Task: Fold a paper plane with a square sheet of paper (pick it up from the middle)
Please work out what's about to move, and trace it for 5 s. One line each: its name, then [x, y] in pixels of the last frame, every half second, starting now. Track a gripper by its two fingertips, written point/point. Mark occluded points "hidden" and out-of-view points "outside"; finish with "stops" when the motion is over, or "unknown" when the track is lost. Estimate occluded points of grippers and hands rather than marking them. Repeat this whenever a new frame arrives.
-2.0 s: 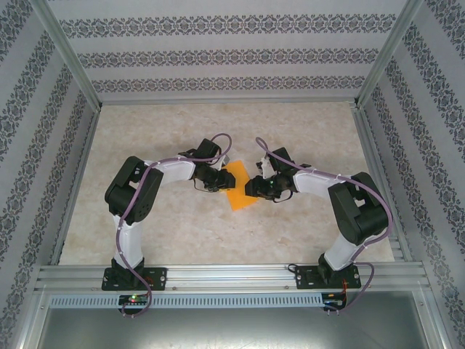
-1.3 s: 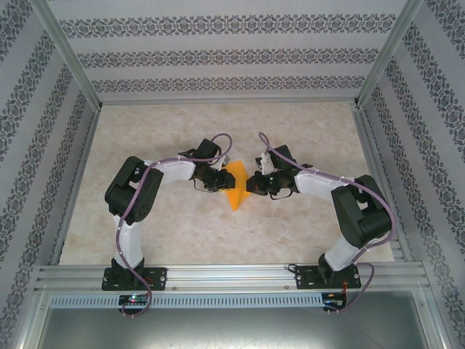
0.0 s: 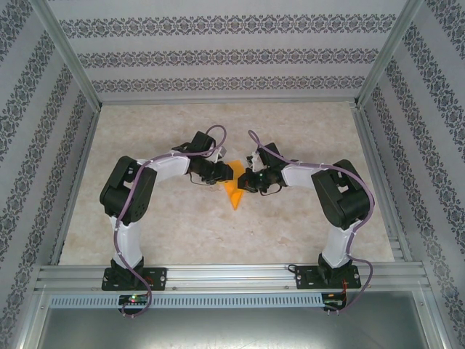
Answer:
robot's left gripper: [227, 181]/[233, 179] [228, 181]/[235, 179] [228, 180]/[235, 178] [224, 181]/[233, 179] [221, 185]/[229, 183] [222, 186]/[228, 184] [224, 184]/[229, 183] [218, 190]/[223, 189] [222, 192]/[227, 190] [228, 192]/[232, 190] [229, 192]/[234, 190]

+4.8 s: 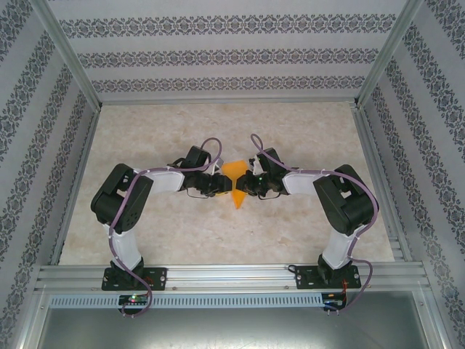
robot's left gripper: [228, 192]/[233, 190] [230, 190]/[236, 187] [229, 189]/[237, 186] [232, 188]/[234, 187] [234, 184]/[235, 184] [234, 186]/[235, 186] [235, 186]/[236, 186] [235, 185]/[236, 185] stops
robot's right gripper: [236, 188]/[238, 189] [237, 188]/[238, 188] [238, 188]/[238, 189] [238, 189]/[238, 189] [239, 186]/[241, 187] [242, 184]/[244, 185] [243, 188]/[245, 188] [239, 191]/[241, 191] [239, 199]/[241, 199] stops

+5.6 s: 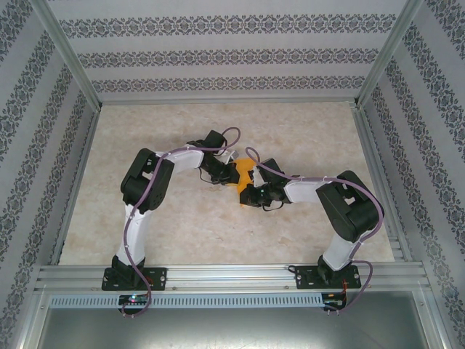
robot's left gripper: [238, 184]/[239, 184] [238, 184]/[240, 184] [235, 175]/[242, 175] [232, 172]/[235, 172] [237, 186]/[238, 186] [239, 185]/[240, 185] stops
robot's right gripper: [240, 202]/[241, 202] [240, 202]/[241, 202] [241, 202]/[241, 202] [241, 202]/[241, 202] [241, 202]/[241, 202] [241, 202]/[241, 202] [241, 201]/[244, 202] [251, 185]/[251, 185] [250, 185]/[250, 185] [254, 183]/[255, 183] [253, 181]/[254, 181]

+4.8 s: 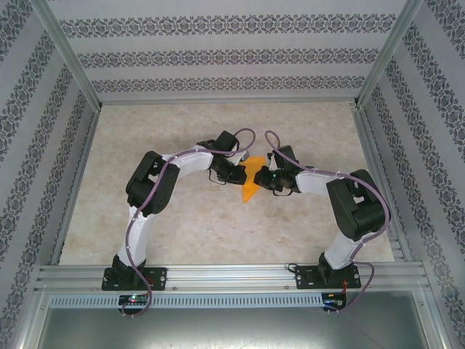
robot's right gripper: [255, 181]/[256, 181] [254, 181]/[255, 181] [262, 178]/[263, 178] [261, 172]/[262, 173] [259, 176]/[260, 176] [261, 175]/[261, 175] [244, 190]/[244, 190] [242, 195]/[242, 195] [243, 204]/[244, 204] [246, 186]/[246, 186] [255, 185]/[256, 186]

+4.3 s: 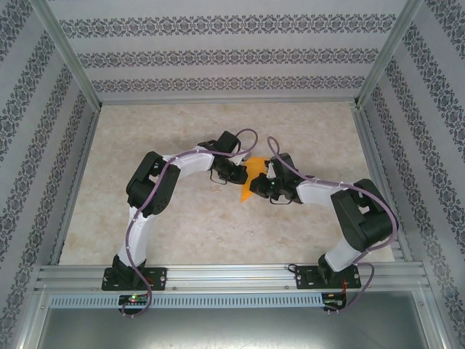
robot's right gripper: [250, 189]/[250, 189] [251, 186]/[252, 186] [264, 186]/[265, 186] [254, 174]/[255, 174] [264, 174]/[265, 175] [266, 174]/[270, 177] [261, 176]/[265, 178] [263, 176]/[269, 179] [258, 173]/[263, 176] [253, 174]/[256, 177] [257, 182]/[258, 183]

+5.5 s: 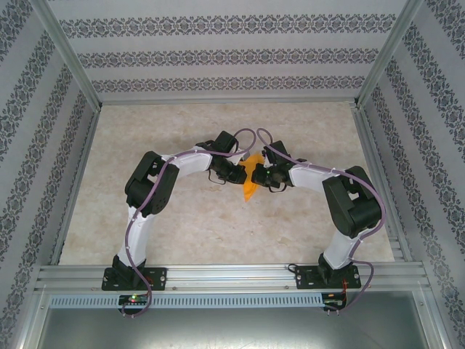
robot's right gripper: [254, 179]/[254, 179] [251, 179]/[252, 179] [250, 179]/[254, 181] [250, 181]/[251, 182] [247, 182]/[247, 183] stops

